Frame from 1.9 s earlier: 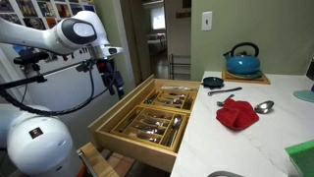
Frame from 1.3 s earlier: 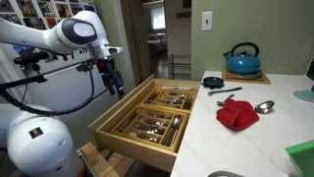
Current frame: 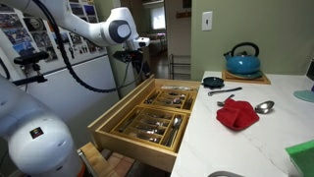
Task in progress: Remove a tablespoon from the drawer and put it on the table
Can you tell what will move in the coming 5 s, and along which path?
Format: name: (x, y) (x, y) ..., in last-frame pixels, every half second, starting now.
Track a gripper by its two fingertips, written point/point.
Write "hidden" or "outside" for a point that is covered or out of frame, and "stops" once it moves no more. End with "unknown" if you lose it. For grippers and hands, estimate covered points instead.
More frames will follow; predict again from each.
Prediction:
gripper: (148, 78)/(140, 75) (156, 84)/(150, 78) (162, 91)/(158, 85) (162, 91)/(158, 84) (164, 92)/(162, 85) (165, 98)/(165, 92) (169, 102)/(169, 97) (170, 102)/(170, 99) (170, 102)/(170, 100) stops

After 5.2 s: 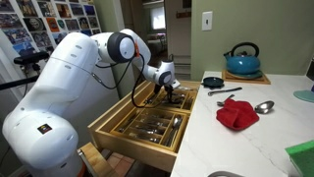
small silver tablespoon: (171, 102) (171, 102) (171, 102) (171, 102) (171, 102) (171, 102) (171, 102) (170, 101) (170, 99) (170, 92) (169, 83)
gripper: (170, 102)/(170, 101) (170, 102)/(170, 101) (169, 102)/(169, 100) (169, 102)/(169, 101) (170, 102)/(170, 101) (170, 103)/(170, 100) (170, 102)/(170, 101) (169, 101)/(169, 100) (168, 99)/(168, 99) (168, 92)/(168, 91) (167, 83)/(167, 83)

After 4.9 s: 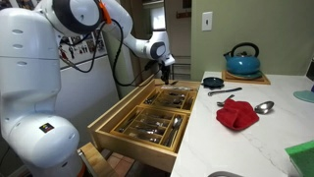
small silver tablespoon: (169, 84) (173, 80) (179, 80) (180, 80) (186, 86) (200, 91) (207, 97) (210, 104) (212, 107) (213, 109) (215, 110)
gripper: (167, 84)/(167, 84) (170, 80)/(171, 79) (176, 80)/(177, 79) (176, 78)/(177, 78) (183, 85)/(184, 84) (197, 89)/(199, 88) (205, 95)/(207, 95) (209, 102)/(211, 102) (212, 104)/(214, 104) (212, 106)/(214, 106) (215, 107)/(216, 107)

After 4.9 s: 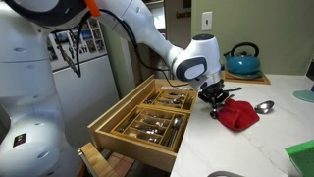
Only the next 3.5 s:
gripper: (214, 107)/(215, 107) (216, 108)/(217, 108) (214, 107)/(217, 107) (211, 103)/(219, 103) (199, 92)/(216, 86) (194, 85)/(208, 74) (190, 83)/(198, 69) (183, 84)/(187, 70)

